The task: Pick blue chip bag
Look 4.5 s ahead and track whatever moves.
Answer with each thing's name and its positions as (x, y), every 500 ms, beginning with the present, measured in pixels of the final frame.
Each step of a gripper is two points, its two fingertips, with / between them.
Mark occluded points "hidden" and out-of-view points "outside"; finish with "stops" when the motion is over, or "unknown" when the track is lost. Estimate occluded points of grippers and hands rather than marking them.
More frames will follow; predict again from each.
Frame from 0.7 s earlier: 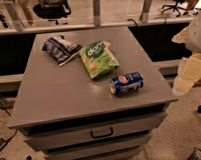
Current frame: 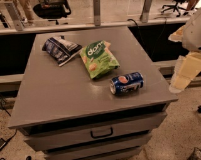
robot gripper with yellow fingers: (174, 91)/(169, 38) (148, 74)/(142, 29) (121, 60)/(115, 22) (93, 48)/(90, 15) (75, 45)/(75, 14) (66, 46)/(68, 17) (65, 52)/(68, 23) (64, 56)/(68, 30) (63, 58)/(67, 37) (63, 60)/(66, 44)

